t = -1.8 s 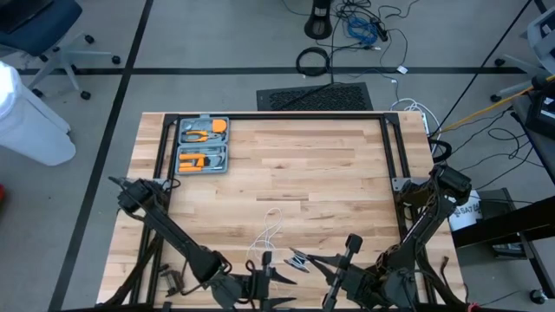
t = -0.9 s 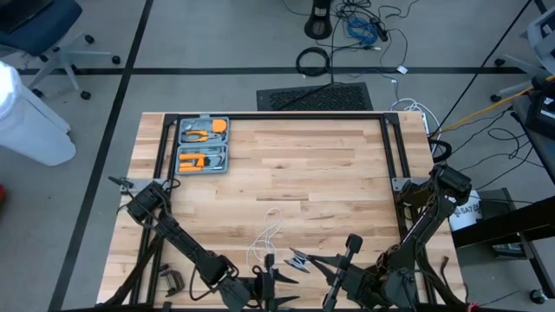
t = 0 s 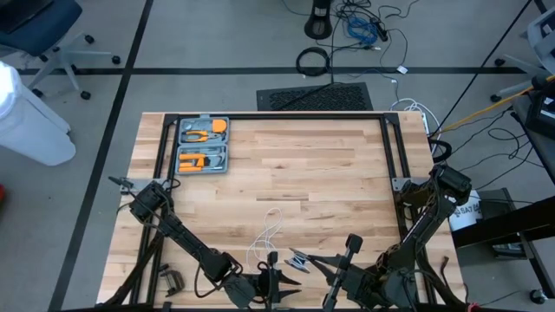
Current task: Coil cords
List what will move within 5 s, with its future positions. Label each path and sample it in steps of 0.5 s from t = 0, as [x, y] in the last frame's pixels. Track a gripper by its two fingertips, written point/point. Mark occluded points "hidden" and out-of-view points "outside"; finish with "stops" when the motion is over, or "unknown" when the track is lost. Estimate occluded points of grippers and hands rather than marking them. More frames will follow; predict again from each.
small dark spool: [297, 261] [297, 261] [299, 262] [301, 266] [301, 269] [293, 261] [284, 249] [282, 244] [281, 241] [282, 242] [285, 249]
robot's left gripper: [301, 286]/[300, 292] [301, 283]/[301, 284] [290, 264]/[290, 265] [282, 258]/[282, 258] [262, 249]/[262, 249] [256, 258]/[256, 258] [260, 260]/[260, 260] [280, 259]/[280, 259] [293, 261]/[293, 261] [292, 266]/[292, 269] [287, 279]/[286, 286]
robot's right gripper: [308, 256]/[308, 256] [308, 256]/[308, 256] [308, 257]/[308, 257] [310, 261]/[310, 261] [310, 264]/[310, 264] [303, 257]/[303, 257] [291, 244]/[291, 244] [288, 238]/[288, 238] [289, 235]/[289, 235] [290, 237]/[290, 237] [294, 246]/[294, 246]

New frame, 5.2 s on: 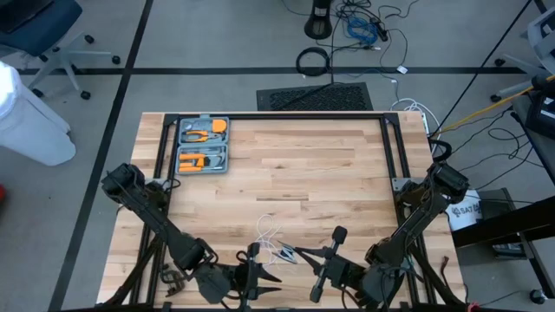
small dark spool: [287, 253] [291, 260] [295, 265] [295, 265] [295, 265] [295, 265] [296, 269] [297, 271] [292, 272] [284, 265] [277, 246]
robot's left gripper: [282, 281]/[281, 289] [291, 281]/[291, 288] [297, 265]/[298, 278] [297, 265]/[298, 276] [298, 265]/[298, 275] [298, 266]/[299, 271] [294, 261]/[294, 261] [274, 254]/[274, 254] [257, 256]/[257, 256] [251, 250]/[252, 250] [255, 254]/[255, 255]
robot's right gripper: [295, 248]/[295, 248] [298, 253]/[298, 253] [303, 260]/[303, 260] [303, 260]/[303, 260] [303, 260]/[303, 260] [303, 260]/[303, 260] [305, 262]/[305, 262] [306, 266]/[306, 266] [302, 266]/[302, 266] [291, 260]/[291, 260] [284, 242]/[284, 242]

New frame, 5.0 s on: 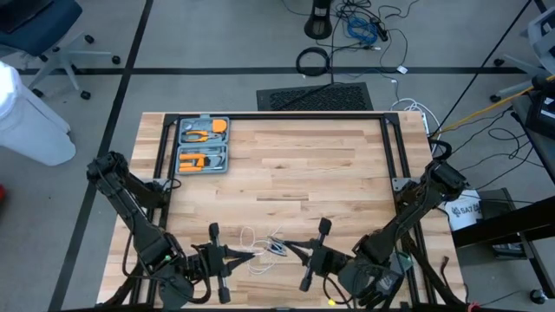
small dark spool: [277, 246] [280, 235] [281, 233] [281, 231] [286, 238] [290, 245] [294, 253] [297, 259] [297, 261] [302, 267] [302, 267]
white cord: [260, 249] [263, 247] [267, 246] [271, 244] stops
robot's left gripper: [255, 254]/[255, 255] [273, 252]/[273, 252] [288, 246]/[288, 246] [291, 249]/[291, 249] [292, 253]/[292, 254] [286, 265]/[287, 273] [286, 267]/[287, 276] [289, 279]/[289, 289] [288, 275]/[288, 291] [289, 252]/[292, 267] [293, 252]/[295, 266]
robot's right gripper: [284, 242]/[284, 242] [287, 232]/[287, 232] [289, 228]/[289, 228] [289, 228]/[289, 228] [293, 233]/[293, 233] [298, 241]/[298, 241] [303, 250]/[303, 250] [306, 255]/[306, 255] [307, 257]/[307, 257] [311, 262]/[311, 262] [311, 262]/[311, 262]

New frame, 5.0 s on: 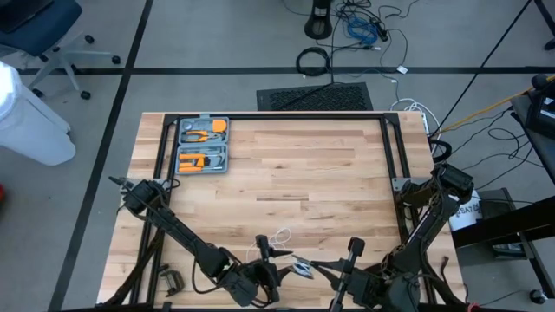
small dark spool: [302, 267] [302, 267] [302, 267] [298, 269] [291, 270] [285, 260] [280, 254] [280, 250] [282, 232] [284, 226] [284, 225]
white cord: [271, 247] [271, 247] [268, 250] [265, 252] [262, 252] [263, 255] [263, 253] [263, 252] [265, 250] [269, 248] [272, 247]
robot's left gripper: [293, 252]/[295, 266] [292, 256]/[293, 259] [278, 254]/[279, 255] [260, 246]/[260, 246] [254, 246]/[254, 246] [248, 251]/[248, 252] [259, 243]/[259, 243] [260, 240]/[260, 240] [266, 235]/[266, 235] [285, 248]/[285, 248] [294, 250]/[294, 250]
robot's right gripper: [311, 262]/[311, 262] [311, 262]/[311, 262] [311, 263]/[311, 263] [310, 265]/[310, 265] [299, 265]/[299, 265] [293, 253]/[293, 253] [287, 249]/[287, 249] [286, 244]/[286, 244] [290, 228]/[290, 228] [292, 223]/[292, 223] [292, 222]/[292, 222]

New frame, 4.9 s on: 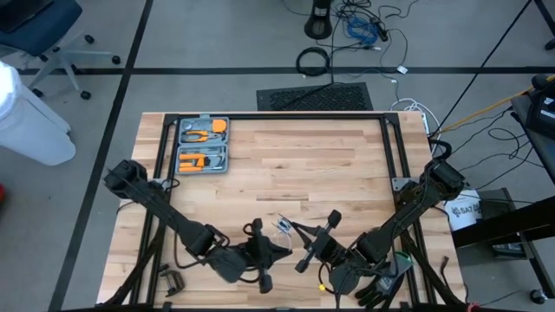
small dark spool: [284, 225] [284, 226] [286, 231] [289, 240] [291, 247] [294, 254] [297, 261] stops
robot's left gripper: [292, 251]/[292, 251] [297, 248]/[297, 248] [295, 253]/[296, 260] [289, 270]/[289, 278] [285, 278]/[284, 286] [282, 267]/[282, 274] [277, 252]/[278, 261] [276, 251]/[278, 265] [275, 251]/[277, 265] stops
robot's right gripper: [292, 222]/[292, 222] [292, 222]/[292, 222] [293, 224]/[293, 224] [295, 235]/[295, 235] [300, 245]/[300, 245] [302, 250]/[302, 250] [308, 258]/[308, 258] stops

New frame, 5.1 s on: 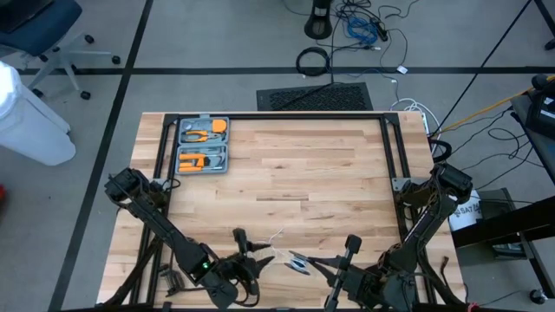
small dark spool: [298, 263] [298, 263] [298, 263] [298, 263] [298, 264] [299, 267] [299, 271] [297, 273] [295, 274] [289, 264] [282, 251]
white cord: [267, 252] [267, 252] [267, 252] [265, 252] [262, 251] [260, 251] [259, 252] [258, 253] [255, 253] [257, 253] [260, 252]
robot's left gripper: [272, 245]/[274, 257] [268, 241]/[271, 252] [269, 242]/[271, 248] [265, 247]/[265, 247] [243, 229]/[243, 229] [233, 229]/[233, 229] [231, 232]/[231, 232] [234, 233]/[234, 233] [231, 232]/[231, 232] [232, 245]/[232, 245] [243, 245]/[243, 245]
robot's right gripper: [308, 259]/[308, 259] [308, 259]/[308, 259] [308, 259]/[308, 259] [308, 259]/[308, 259] [308, 260]/[308, 260] [310, 263]/[310, 263] [310, 264]/[310, 264] [308, 268]/[308, 268] [304, 272]/[304, 272] [292, 263]/[292, 263] [288, 253]/[288, 253]

